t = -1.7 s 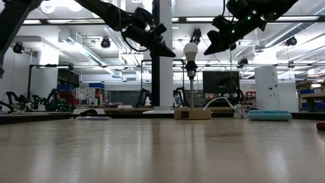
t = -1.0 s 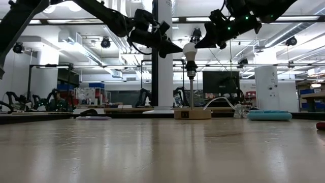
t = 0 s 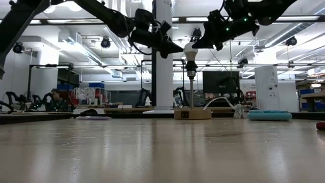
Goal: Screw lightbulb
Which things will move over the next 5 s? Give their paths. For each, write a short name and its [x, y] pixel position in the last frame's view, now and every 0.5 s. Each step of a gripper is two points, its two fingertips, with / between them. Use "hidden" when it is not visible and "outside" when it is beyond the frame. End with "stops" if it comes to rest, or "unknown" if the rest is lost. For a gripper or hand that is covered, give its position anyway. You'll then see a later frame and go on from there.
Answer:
robot's left gripper: [183, 51]/[183, 51] [185, 49]/[185, 49] [177, 45]/[177, 45] [184, 50]/[184, 50] [188, 44]/[188, 44] [184, 46]/[184, 46] [185, 48]/[185, 48] [184, 45]/[184, 45] [182, 51]/[182, 51] [185, 50]/[185, 50] [181, 51]/[181, 51]
robot's right gripper: [195, 45]/[195, 45] [195, 45]/[195, 45] [202, 45]/[202, 45] [197, 47]/[197, 47] [201, 50]/[201, 50] [197, 45]/[197, 45] [197, 44]/[197, 44] [205, 52]/[205, 52] [198, 46]/[198, 46] [199, 49]/[199, 49] [206, 54]/[206, 54]

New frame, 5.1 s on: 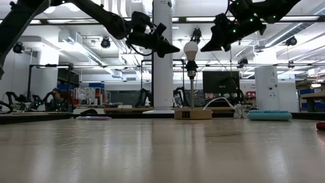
robot's left gripper: [180, 51]/[180, 51] [184, 49]/[184, 49] [185, 49]/[185, 49] [180, 52]/[180, 52] [185, 51]/[185, 51] [186, 47]/[186, 47] [177, 55]/[177, 55] [180, 61]/[180, 61] [181, 59]/[181, 59] [183, 57]/[183, 57] [186, 55]/[186, 55]
robot's right gripper: [203, 51]/[203, 51] [197, 45]/[197, 45] [199, 49]/[199, 49] [202, 52]/[202, 52] [197, 44]/[197, 44] [200, 48]/[200, 48] [206, 55]/[206, 55] [203, 55]/[206, 58] [196, 53]/[199, 57] [192, 53]/[196, 58] [190, 53]/[193, 58]

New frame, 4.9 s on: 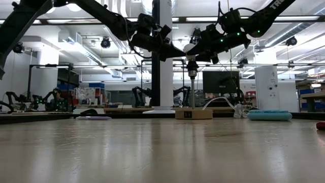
white lightbulb: [190, 53] [190, 52] [190, 52] [190, 49] [189, 45] [201, 59] [218, 87] [222, 110] stops
robot's left gripper: [185, 55]/[185, 55] [186, 55]/[186, 55] [186, 55]/[186, 55] [184, 58]/[184, 58] [179, 63]/[179, 63] [170, 57]/[170, 57] [172, 56]/[172, 56] [170, 51]/[170, 51] stops
robot's right gripper: [189, 53]/[194, 58] [190, 54]/[193, 58] [190, 54]/[193, 57] [191, 53]/[193, 56] [191, 47]/[192, 50] [206, 59]/[206, 64] [225, 85]/[223, 89] [233, 109]/[229, 110] [234, 110]/[229, 111] [235, 110]/[229, 110] [238, 110]/[231, 110]

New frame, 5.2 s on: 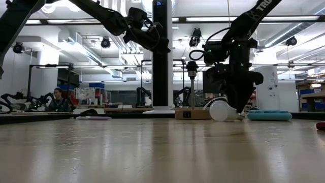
white lightbulb: [224, 111] [230, 111] [257, 111] [279, 111] [277, 111] [245, 111] [235, 111] [235, 111] [269, 111] [269, 111] [246, 111]
robot's left gripper: [170, 52]/[170, 52] [169, 48]/[169, 48] [165, 7]/[165, 7] outside [99, 2]/[99, 2] [68, 30]/[68, 30] [65, 38]/[65, 38] [94, 36]/[94, 36] [76, 31]/[76, 31] [72, 45]/[72, 45] [117, 31]/[117, 31]
robot's right gripper: [240, 109]/[233, 110] [253, 89]/[248, 91] [189, 29]/[187, 34] [210, 5]/[204, 13] outside outside outside/[267, 1] stops

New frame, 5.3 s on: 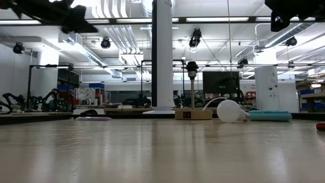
white lightbulb: [231, 111] [236, 111] [269, 111] [265, 111] [234, 111] [239, 111] [250, 111] [247, 111] [238, 111] [242, 111] [261, 111]
robot's left gripper: [104, 33]/[104, 33] [64, 49]/[64, 49] [60, 56]/[60, 56] [69, 59]/[69, 59] [73, 67]/[73, 67] [75, 76]/[75, 76] [76, 84]/[76, 84] [75, 91]/[75, 91] [74, 96]/[74, 96] stops
robot's right gripper: outside/[267, 2] outside/[267, 1] outside/[268, 1] [266, 15]/[264, 16] stops

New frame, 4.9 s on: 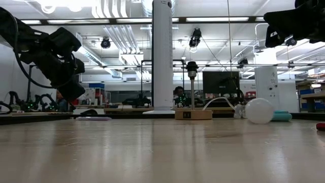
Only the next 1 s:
white lightbulb: [259, 111] [267, 111] [238, 111]

